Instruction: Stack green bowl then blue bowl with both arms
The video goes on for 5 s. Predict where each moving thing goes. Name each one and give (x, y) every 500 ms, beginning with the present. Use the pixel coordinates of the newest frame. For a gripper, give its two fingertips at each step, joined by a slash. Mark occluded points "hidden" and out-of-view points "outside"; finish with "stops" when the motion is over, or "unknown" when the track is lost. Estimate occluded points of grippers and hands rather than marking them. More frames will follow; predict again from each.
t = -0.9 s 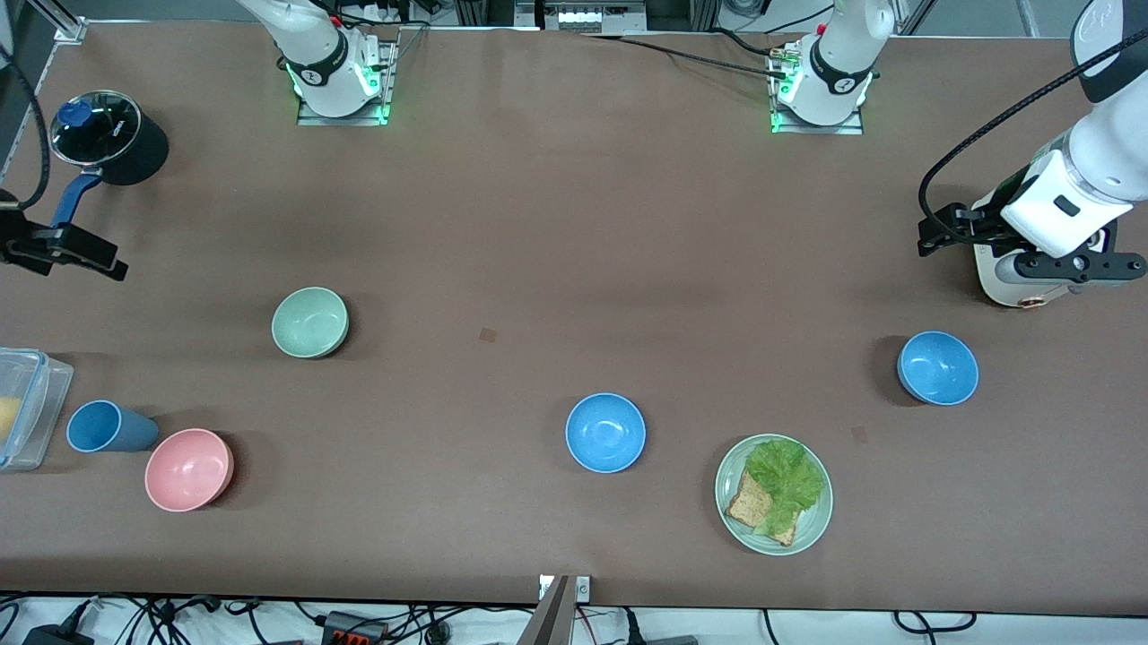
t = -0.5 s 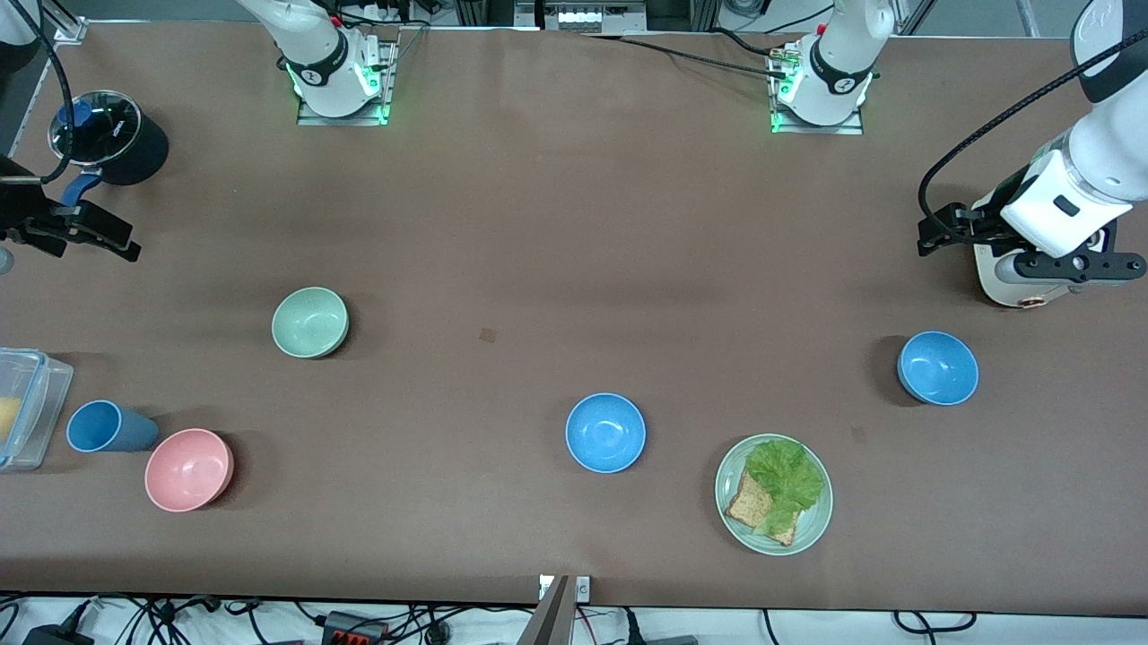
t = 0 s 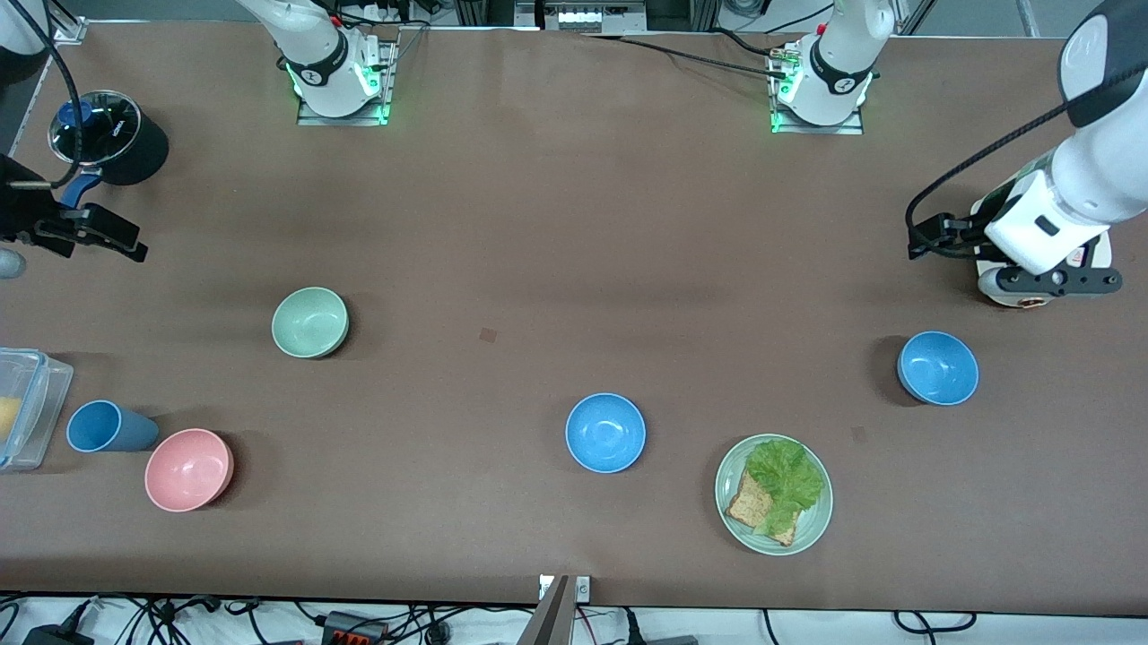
green bowl: (310, 322) (310, 322) (310, 322) (310, 322) (342, 317) (460, 286) (572, 258) (597, 256) stops
blue bowl: (938, 367) (938, 367) (938, 367) (938, 367) (938, 367) (938, 367) (937, 365) (934, 350) (921, 327) (793, 297) (667, 279)
robot's left gripper: (913, 253)/(979, 254) (924, 277)/(984, 274) (967, 321)/(1020, 313) (962, 351)/(1012, 343) (946, 361)/(992, 354) (949, 364)/(983, 360) (963, 362)/(971, 362) (974, 358)/(976, 358) (960, 336)/(962, 337) (830, 296)/(833, 296) (703, 273)/(705, 273)
robot's right gripper: (72, 252)/(140, 256) (168, 297)/(224, 300) (235, 324)/(282, 326) (266, 315)/(289, 316) (296, 317)/(299, 317) (435, 297)/(437, 296) (540, 257)/(542, 257) (564, 258)/(570, 258) (509, 263)/(555, 264) (386, 302)/(444, 317) (278, 323)/(339, 339)

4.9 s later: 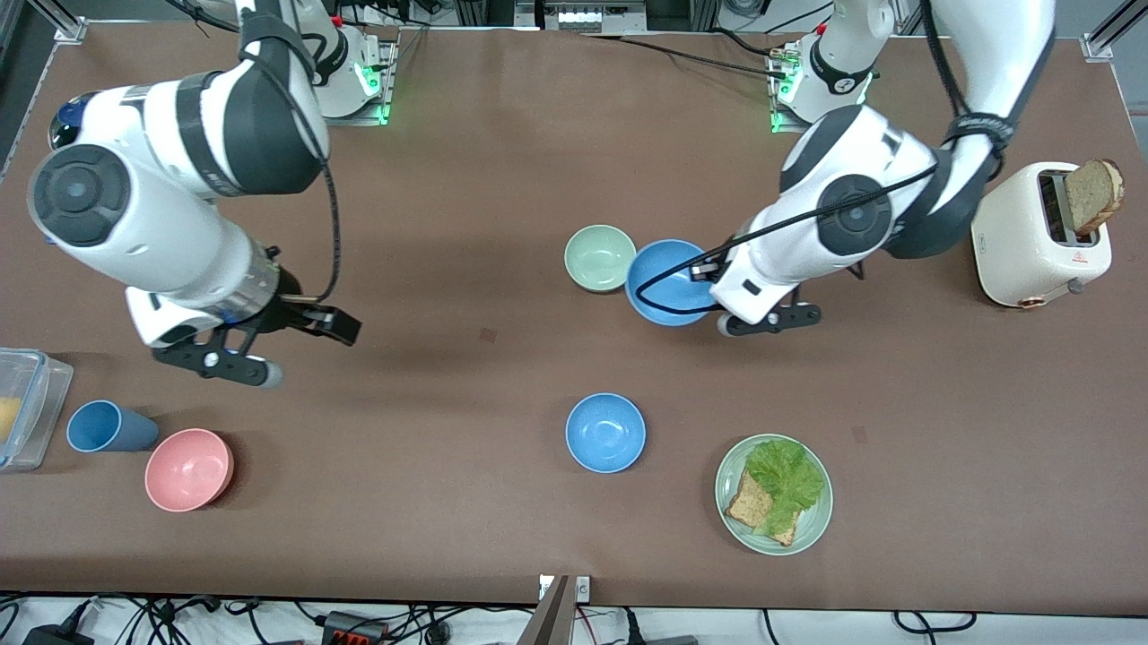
blue bowl: (673, 281) (636, 266) (603, 253) stops
robot's left gripper: (714, 276)/(716, 275) (662, 263)/(665, 262) (638, 247)/(640, 246) (643, 246)/(645, 245) (637, 242)/(641, 241) (635, 248)/(652, 247) (701, 288)/(729, 287) (787, 317)/(817, 324) (833, 330)/(885, 344) (924, 306)/(992, 309) (940, 265)/(1010, 267)
robot's right gripper: (290, 321)/(351, 337) (215, 336)/(279, 348) (149, 342)/(209, 353) (67, 318)/(135, 322) (47, 295)/(119, 300) (77, 275)/(146, 278) (101, 251)/(167, 254) (85, 242)/(153, 245) stops

